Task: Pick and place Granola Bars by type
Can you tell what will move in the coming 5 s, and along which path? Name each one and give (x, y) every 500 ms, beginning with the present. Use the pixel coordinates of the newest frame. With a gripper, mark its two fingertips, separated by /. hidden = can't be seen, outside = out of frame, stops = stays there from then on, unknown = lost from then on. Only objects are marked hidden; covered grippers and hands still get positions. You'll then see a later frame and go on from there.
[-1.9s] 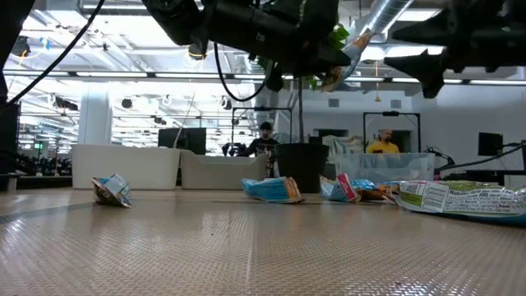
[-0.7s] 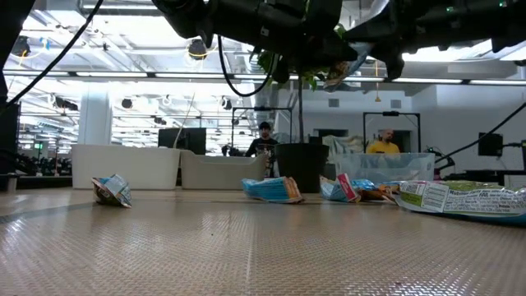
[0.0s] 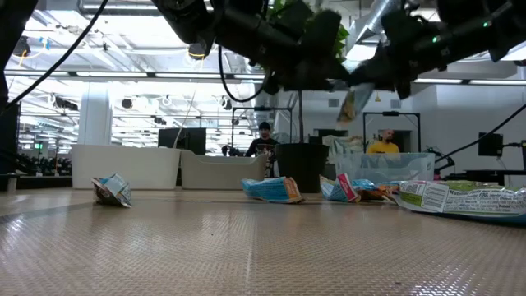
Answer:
blue and orange granola bar: (355, 100) (374, 123) (382, 141) (381, 148) (380, 171) (378, 177) stops
bright blue granola bar: (272, 190) (272, 190) (272, 190) (272, 190) (272, 190) (272, 190) (272, 190) (272, 190) (272, 190) (272, 190) (277, 170)
robot's left gripper: (332, 86)/(348, 79) (316, 94)/(330, 90) (268, 89)/(275, 87) (239, 100)/(247, 101) (226, 103)/(234, 107) (232, 102)/(238, 105) (243, 102)/(239, 106) (229, 125)/(215, 132) (260, 164)/(243, 177) (275, 188)/(257, 200) (266, 192)/(265, 193)
robot's right gripper: (345, 84)/(346, 87) (366, 108)/(369, 108) (384, 132)/(388, 132) (378, 137)/(391, 138) (367, 134)/(381, 137) (352, 115)/(361, 124) (348, 101)/(352, 112) (354, 90)/(354, 101) (358, 83)/(357, 95) stops

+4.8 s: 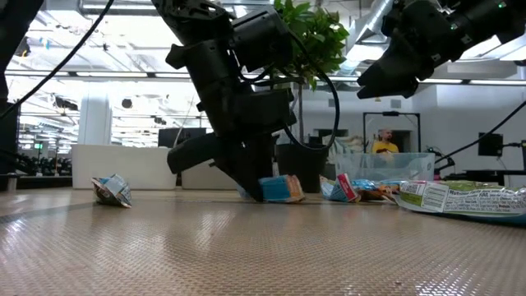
bright blue granola bar: (271, 189) (288, 132) (309, 83) (322, 54) (327, 44) (328, 43) (333, 62) (354, 106) (375, 127) (381, 149) (378, 171)
robot's left gripper: (267, 195)/(261, 199) (284, 144)/(284, 144) (317, 78)/(318, 78) (333, 50)/(334, 50) (338, 39)/(339, 38) (337, 39)/(338, 38) (325, 52)/(335, 46) (323, 61)/(333, 55) (324, 65)/(332, 58) (321, 69)/(330, 62) (319, 74)/(327, 68)
robot's right gripper: (358, 83)/(357, 95) (355, 79)/(356, 93) (345, 58)/(346, 74) (337, 29)/(336, 47) (335, 23)/(334, 36) (334, 24)/(334, 28) (337, 47)/(337, 51) (354, 93)/(356, 94) (376, 116)/(380, 116) (377, 123)/(385, 122) (364, 125)/(374, 129)

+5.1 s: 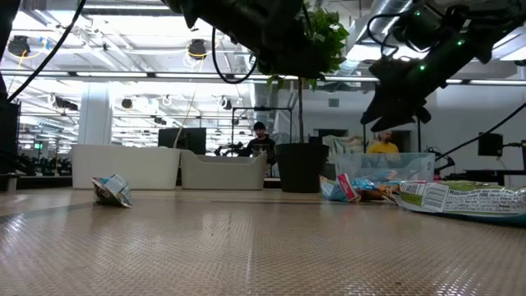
robot's left gripper: (318, 75)/(326, 69) (320, 74)/(327, 67) (320, 75)/(327, 68) (318, 78)/(324, 71) (317, 79)/(324, 73) (316, 82)/(322, 76) (316, 82)/(322, 75) (316, 82)/(322, 75) (316, 81)/(322, 75) (316, 81)/(322, 75) (296, 89)/(301, 85)
robot's right gripper: (362, 124)/(371, 132) (403, 123)/(403, 140) (470, 157)/(461, 166) (476, 207)/(468, 203) (445, 192)/(443, 191) (450, 193)/(449, 193) (436, 192)/(435, 192) (430, 174)/(421, 170) (441, 198)/(428, 191) (439, 201)/(433, 199) (420, 184)/(418, 184)

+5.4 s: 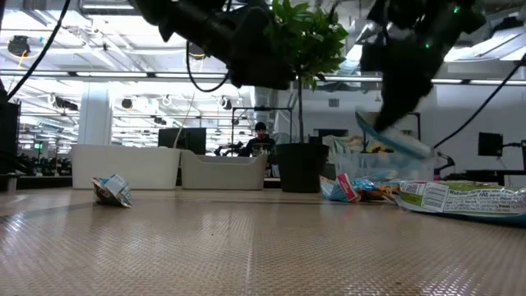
blue, white and red granola bar: (393, 136) (354, 87) (316, 39) (301, 26) (291, 38) (286, 61) (252, 84) (219, 105) (215, 116) (218, 118) hidden
robot's left gripper: (288, 87)/(294, 79) (295, 68)/(301, 54) (298, 53)/(304, 37) (301, 36)/(306, 18) (302, 35)/(304, 26) (297, 59)/(299, 57) (248, 96)/(250, 96) (215, 109)/(217, 110) (211, 119)/(214, 121) (207, 119)/(216, 124) (197, 132)/(207, 136)
robot's right gripper: (375, 128)/(375, 129) (324, 62)/(324, 64) (307, 19)/(307, 21) (289, 5)/(289, 6) (289, 5)/(289, 7) (293, 30)/(296, 40) (309, 73)/(314, 79) stops

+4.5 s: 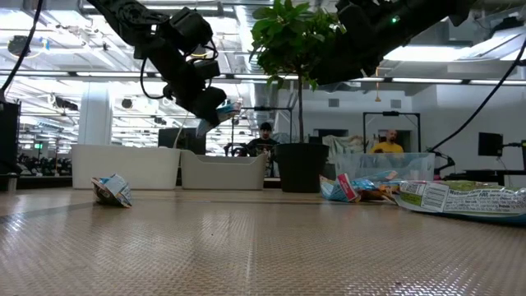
blue and orange granola bar: (113, 191) (113, 191) (113, 191) (113, 191) (113, 191) (112, 191) (108, 190) (120, 180) (196, 132) (273, 84) (292, 67)
robot's left gripper: (207, 119)/(216, 124) (197, 132)/(207, 136) (216, 124)/(220, 123) (167, 109)/(145, 108) (131, 155)/(93, 160) (126, 185)/(83, 191) (109, 188)/(89, 190) (103, 189)/(101, 189) (191, 164)/(191, 164) (281, 80)/(281, 80) (293, 60)/(293, 60)
robot's right gripper: (310, 77)/(316, 83) (310, 76)/(316, 83) (310, 76)/(316, 83) (310, 74)/(314, 82) (313, 72)/(316, 81) (314, 72)/(316, 82) (314, 72)/(316, 82) (315, 68)/(316, 81) (342, 93)/(341, 103) (338, 88)/(339, 97) (308, 52)/(312, 65)

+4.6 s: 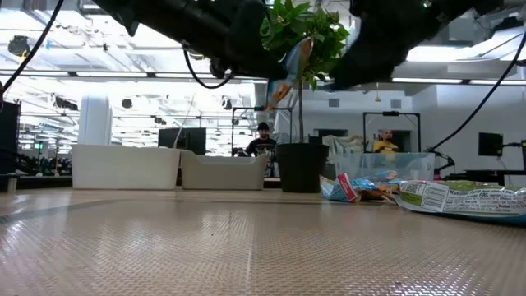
blue and orange granola bar: (288, 74) (293, 65) (297, 55) (301, 46) (328, 89) (351, 124) (357, 132) (364, 140) (376, 130) (389, 144) (394, 169)
robot's left gripper: (285, 76)/(285, 76) (294, 58)/(294, 58) (297, 49)/(297, 49) (300, 48)/(300, 48) (294, 63)/(303, 52) (293, 67)/(305, 52) (292, 69)/(304, 54) (292, 71)/(303, 56) (292, 72)/(303, 56) (290, 75)/(301, 60) (290, 76)/(301, 61)
robot's right gripper: (329, 76)/(331, 86) (304, 46)/(308, 59) (299, 32)/(302, 43) (300, 35)/(300, 38) (308, 55)/(308, 57) (350, 121)/(351, 120) (361, 124)/(363, 123) (363, 124)/(365, 123) (372, 112)/(374, 111) (384, 127)/(387, 126) (382, 130)/(392, 126)

